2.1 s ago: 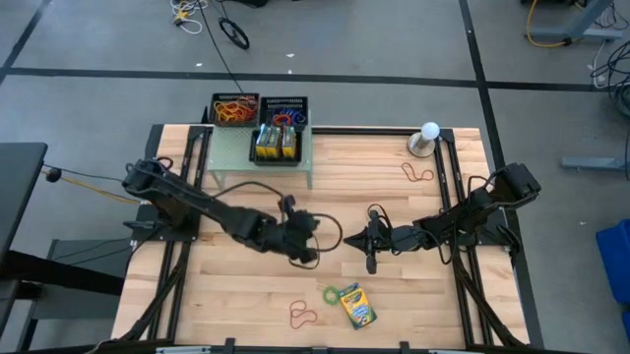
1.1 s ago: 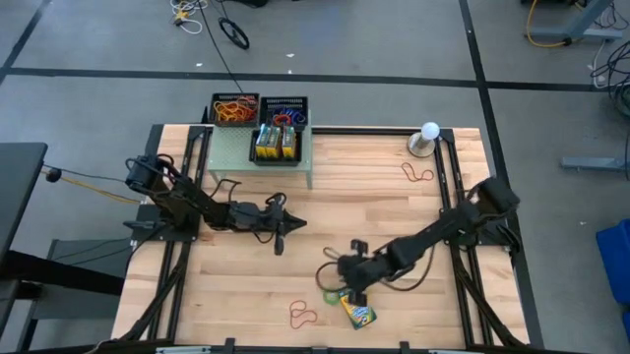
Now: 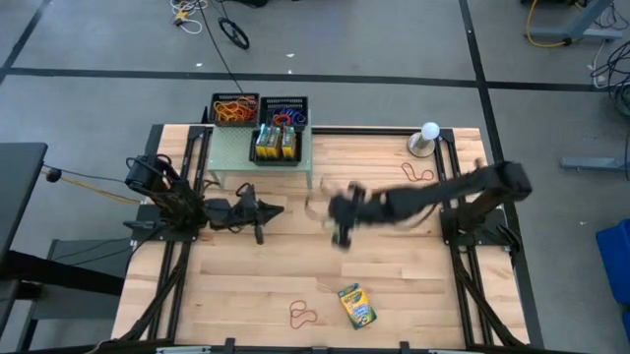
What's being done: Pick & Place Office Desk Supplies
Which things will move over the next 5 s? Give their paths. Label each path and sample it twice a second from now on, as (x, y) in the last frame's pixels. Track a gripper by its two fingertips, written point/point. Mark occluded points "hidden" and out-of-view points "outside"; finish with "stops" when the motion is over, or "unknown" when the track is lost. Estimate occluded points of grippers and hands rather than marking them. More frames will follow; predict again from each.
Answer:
red rubber band: (416, 173) (416, 173) (416, 173) (416, 173) (416, 173) hidden hidden hidden hidden hidden (341, 217)
robot's left gripper: (284, 208)/(285, 208) (290, 208)/(290, 208) (293, 202)/(293, 203) (294, 205)/(294, 206) (294, 206)/(294, 206) (294, 206)/(294, 206) (294, 206)/(294, 206) (294, 206)/(294, 207) (298, 207)/(298, 207) (306, 213)/(306, 217) (313, 207)/(315, 219)
robot's right gripper: (329, 223)/(329, 223) (315, 99)/(316, 98) (296, 100)/(299, 97) (304, 96)/(309, 90) (332, 126)/(332, 126) (376, 163)/(376, 163) (399, 183)/(404, 180) (404, 175)/(409, 174) (405, 175)/(406, 175) (367, 195)/(367, 195) (340, 208)/(340, 208)

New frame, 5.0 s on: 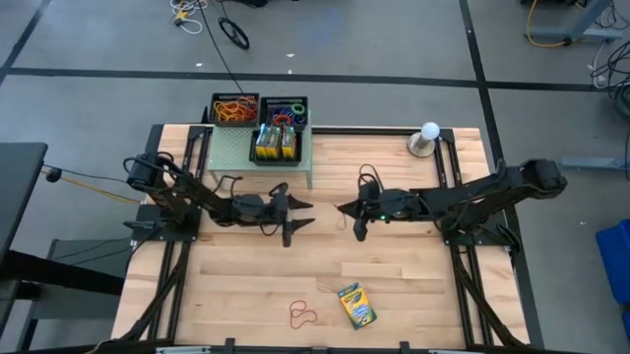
red rubber band: (341, 217) (314, 232) (307, 216) (281, 187) (242, 113) (240, 103) stops
robot's left gripper: (313, 207)/(315, 219) (320, 213)/(321, 225) (315, 212)/(315, 212) (283, 175)/(283, 176) (234, 87)/(234, 87) (237, 77)/(237, 78) (227, 93)/(232, 95) (214, 90)/(227, 97) (250, 134)/(250, 135) (266, 182)/(266, 182) (272, 202)/(272, 203)
robot's right gripper: (340, 208)/(340, 208) (317, 222)/(317, 222) (318, 214)/(319, 210) (322, 202)/(323, 197) (323, 202)/(323, 201) (323, 202)/(323, 201) (324, 202)/(324, 202) (323, 203)/(323, 202) (323, 200)/(323, 200) (334, 210)/(334, 210) (354, 295)/(353, 286)

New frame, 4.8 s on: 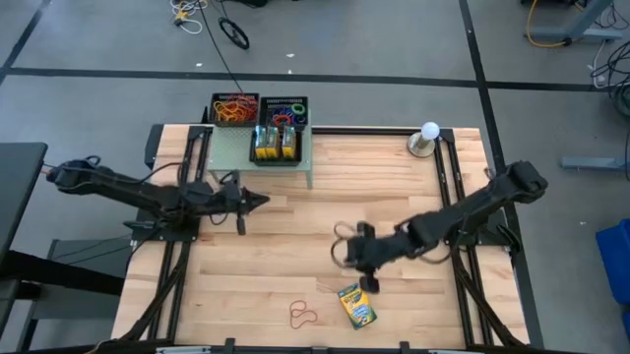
yellow crayon box: (357, 306) (357, 306) (354, 308) (336, 248) (309, 215) (302, 211) (301, 211) (297, 209) (275, 186) (252, 153) (256, 148)
robot's left gripper: (270, 197)/(270, 198) (277, 205)/(277, 206) (279, 206)/(279, 207) (280, 203)/(281, 204) (290, 196)/(292, 203) (295, 202)/(302, 217) (292, 205)/(298, 220) (292, 211)/(294, 216) (275, 192)/(277, 197) (222, 142)/(227, 143) (229, 132)/(234, 132)
robot's right gripper: (343, 263)/(343, 260) (354, 298)/(352, 288) (352, 295)/(351, 294) (338, 248)/(338, 248) (311, 216)/(311, 216) (304, 211)/(304, 211) (301, 210)/(301, 210) (300, 211)/(299, 211) (313, 212)/(314, 205) (317, 210)/(318, 209) (317, 210)/(317, 210)

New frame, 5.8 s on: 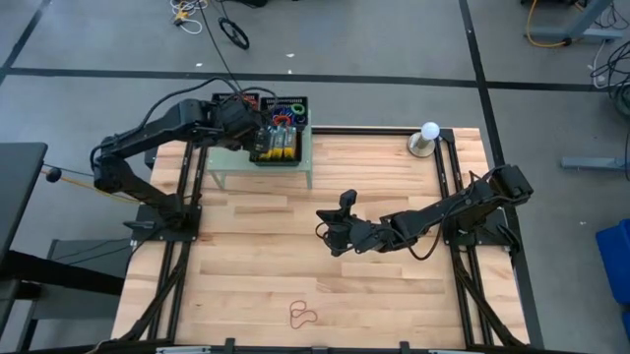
robot's left gripper: (247, 139)/(252, 139) (251, 139)/(257, 140) (248, 137)/(260, 143) (250, 138)/(256, 142) (251, 132)/(254, 134) (256, 139)/(262, 145) (259, 141)/(268, 153) (285, 221)/(286, 224) (288, 264)/(288, 266) (295, 291)/(295, 299) (300, 309)/(300, 320)
robot's right gripper: (317, 212)/(317, 211) (316, 214)/(316, 213) (315, 214)/(315, 214) (315, 215)/(315, 215) (315, 215)/(315, 215) (315, 216)/(315, 216) (314, 218)/(314, 217) (312, 227)/(312, 226) (330, 239)/(330, 239) (337, 223)/(338, 222) (340, 236)/(341, 234)

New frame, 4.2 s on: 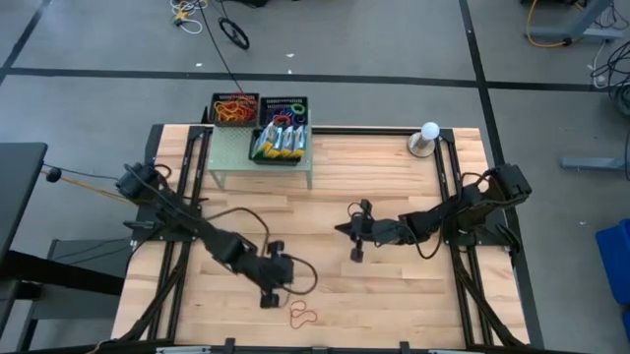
red rubber band: (301, 315) (301, 315) (303, 316) (303, 317) (300, 311) (284, 262) (256, 180) (233, 108) (238, 101) (242, 102) (243, 104)
robot's left gripper: (293, 279)/(292, 281) (300, 301)/(299, 312) (300, 308)/(300, 318) (299, 307)/(299, 315) (299, 301)/(299, 301) (291, 250)/(291, 250) (258, 167)/(258, 168) (224, 92)/(224, 93) (230, 79)/(231, 79) (232, 98)/(233, 99) (234, 94)/(244, 100)
robot's right gripper: (335, 230)/(335, 229) (339, 224)/(339, 223) (341, 234)/(341, 232) (340, 234)/(340, 232) (339, 230)/(339, 228) (338, 210)/(338, 209) stops

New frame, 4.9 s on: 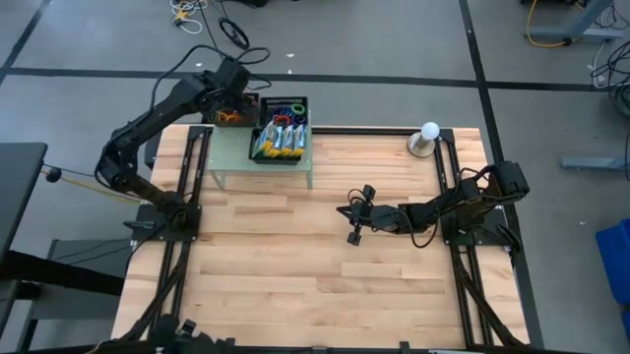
robot's left gripper: (235, 99)/(244, 104) (228, 88)/(233, 89) (233, 84)/(234, 84) (236, 88)/(237, 88) (239, 92)/(240, 92) (238, 94)/(239, 94) (236, 102)/(236, 102) (239, 120)/(239, 120) (255, 159)/(256, 160) (255, 178)/(255, 179) (252, 182)/(252, 183)
robot's right gripper: (337, 210)/(337, 208) (337, 210)/(337, 208) (337, 210)/(337, 209) (336, 211)/(337, 209) (336, 211)/(337, 209) (336, 211)/(337, 209) (336, 211)/(337, 210) (335, 217)/(336, 216) (344, 217)/(344, 217) (364, 191)/(364, 190) (385, 184)/(385, 184)

